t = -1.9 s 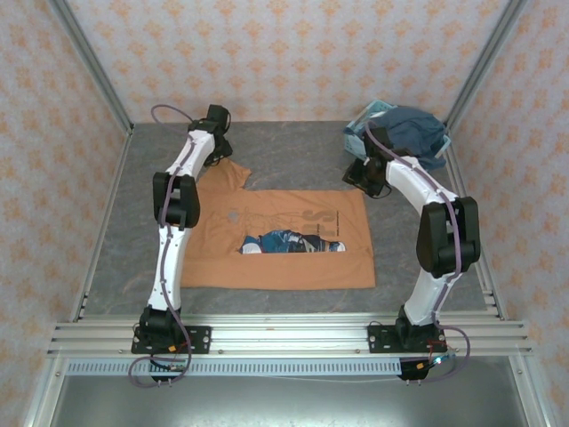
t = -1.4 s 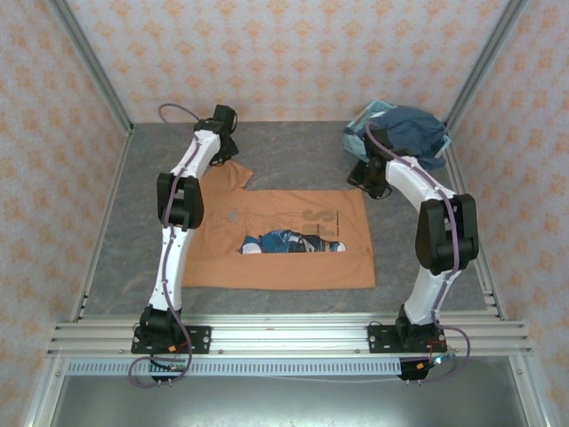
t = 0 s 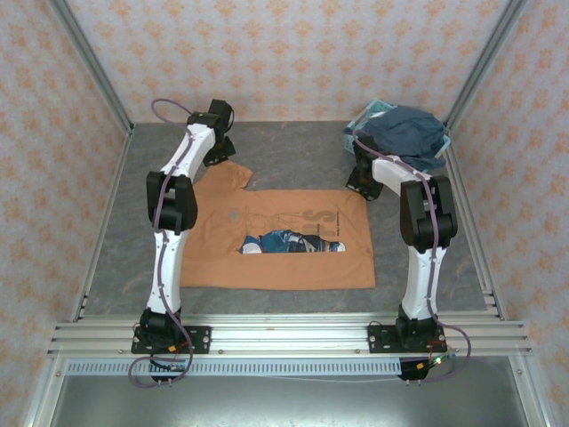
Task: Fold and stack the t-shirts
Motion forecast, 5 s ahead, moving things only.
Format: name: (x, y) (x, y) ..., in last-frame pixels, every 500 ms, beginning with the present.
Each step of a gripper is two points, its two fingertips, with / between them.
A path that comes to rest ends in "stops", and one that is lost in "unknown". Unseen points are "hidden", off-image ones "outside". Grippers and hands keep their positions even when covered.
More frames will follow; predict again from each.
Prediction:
orange t-shirt: (265, 234) (265, 235) (269, 249) (269, 252) stops
robot's left gripper: (220, 159)/(220, 159) (206, 170)/(206, 170) (186, 204)/(186, 204) (178, 247)/(178, 247) (177, 264)/(177, 264) (180, 274)/(180, 274) (180, 274)/(180, 274) (191, 274)/(191, 274) (206, 274)/(206, 274) (209, 275)/(209, 275) (198, 259)/(198, 259)
robot's right gripper: (359, 191)/(359, 191) (360, 185)/(360, 185) (366, 203)/(366, 203) (366, 226)/(366, 226) (367, 236)/(367, 236) (364, 239)/(373, 241) (363, 244)/(370, 246) (365, 248)/(374, 251) (360, 253)/(363, 254) (357, 250)/(364, 253) (359, 246)/(368, 249)

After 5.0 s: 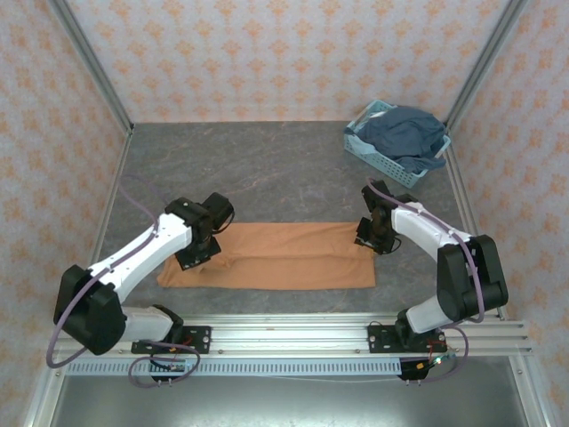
robot's left gripper: (198, 259)/(198, 259) (183, 258)/(183, 258) (170, 256)/(182, 256) (188, 267)/(201, 261) (185, 301)/(197, 290) (193, 300)/(196, 295) (179, 257)/(179, 257) (170, 255)/(170, 255) (164, 260)/(180, 256) (184, 255)/(193, 249) (195, 259)/(200, 255)
robot's right gripper: (359, 246)/(368, 249) (359, 246)/(368, 249) (359, 247)/(368, 250) (358, 243)/(367, 245) (355, 243)/(364, 246) (355, 244)/(363, 246) (354, 244)/(363, 246) (354, 245)/(363, 247) (355, 245)/(363, 247) (353, 238)/(361, 240) (354, 239)/(359, 239)

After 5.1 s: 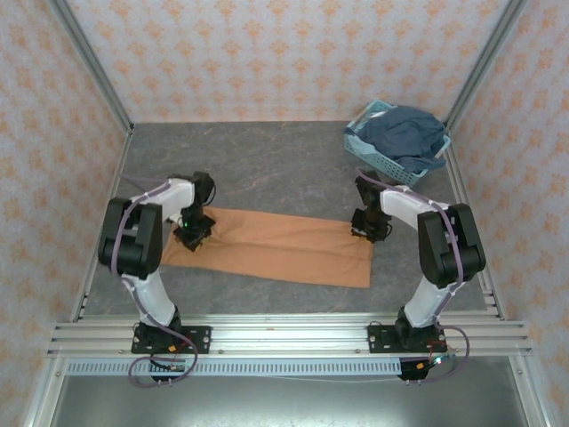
orange t-shirt: (269, 246) (293, 210) (295, 209) (296, 208) (298, 207) (298, 207) (296, 209) (293, 212) (291, 208) (287, 193) (287, 190)
robot's left gripper: (197, 247)/(201, 243) (244, 158)/(248, 155) (263, 144)/(274, 132) (258, 227)/(270, 219) (277, 284)/(290, 278) (285, 284)/(285, 284) (285, 284)/(285, 284) (270, 298)/(270, 298) (265, 265)/(265, 265) (262, 218)/(262, 218) (260, 198)/(260, 198)
robot's right gripper: (357, 239)/(362, 240) (340, 262)/(346, 265) (315, 249)/(326, 254) (347, 237)/(360, 241) (347, 260)/(360, 264) (339, 270)/(352, 273) (337, 277)/(342, 278) (335, 287)/(335, 287) (328, 258)/(328, 258) (319, 212)/(319, 212) (312, 191)/(312, 191)

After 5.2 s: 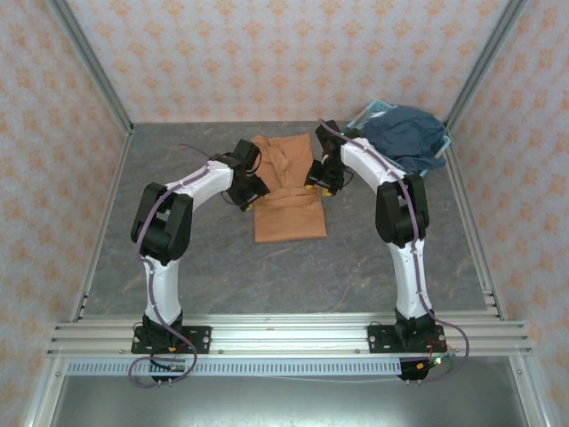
orange t-shirt: (286, 189) (286, 189) (286, 188) (286, 188) (287, 188) (286, 189) (287, 189) (288, 187) (289, 187) (289, 186) (287, 178)
robot's left gripper: (254, 203)/(266, 194) (246, 238)/(258, 229) (251, 254)/(262, 242) (256, 242)/(266, 230) (256, 238)/(262, 230) (251, 242)/(261, 228) (259, 239)/(264, 232) (264, 234)/(265, 234) (264, 234)/(264, 234) (265, 233)/(265, 233) (266, 216)/(266, 216)
robot's right gripper: (308, 189)/(320, 192) (323, 213)/(338, 217) (315, 235)/(329, 241) (319, 236)/(327, 241) (318, 235)/(327, 241) (316, 233)/(327, 241) (316, 234)/(327, 241) (318, 234)/(325, 240) (316, 231)/(325, 236) (318, 229)/(327, 232) (319, 218)/(319, 218)

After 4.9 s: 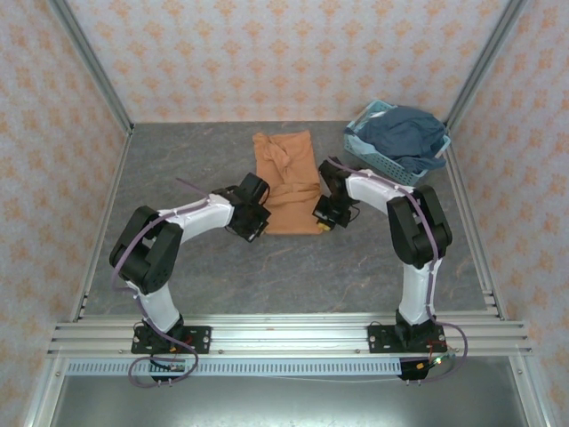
orange t-shirt: (288, 184) (285, 159) (280, 213) (283, 216) (285, 218) (285, 216) (286, 212) (286, 212) (283, 209) (249, 192) (193, 166)
robot's left gripper: (265, 227)/(265, 227) (261, 172)/(261, 172) (251, 263)/(251, 263) (249, 264)/(249, 264) (249, 220)/(249, 220) (254, 190)/(260, 183) (259, 204)/(272, 187) (290, 253)/(296, 231) (291, 239)/(293, 230) (262, 214)/(262, 214) (191, 178)/(191, 178)
robot's right gripper: (320, 227)/(320, 227) (315, 170)/(315, 170) (315, 255)/(315, 255) (319, 257)/(319, 257) (319, 222)/(319, 222) (308, 181)/(315, 186) (324, 179)/(337, 187) (325, 206)/(340, 216) stops

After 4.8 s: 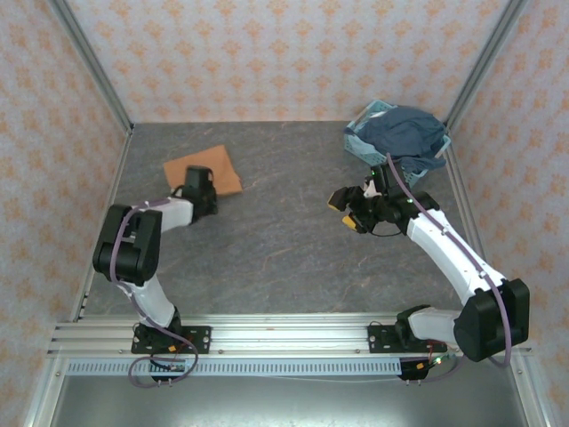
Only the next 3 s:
orange t-shirt: (203, 175) (178, 153) (171, 157) stops
robot's left gripper: (212, 192)/(212, 192) (181, 170)/(181, 170) (169, 182)/(176, 170) (165, 150)/(189, 125) (138, 207)/(172, 191) (154, 219)/(185, 210) (164, 201)/(195, 195)
robot's right gripper: (328, 207)/(342, 217) (326, 205)/(340, 216) (320, 188)/(333, 199) (331, 150)/(352, 164) (380, 172)/(415, 181) (402, 218)/(434, 225) (391, 200)/(422, 206)

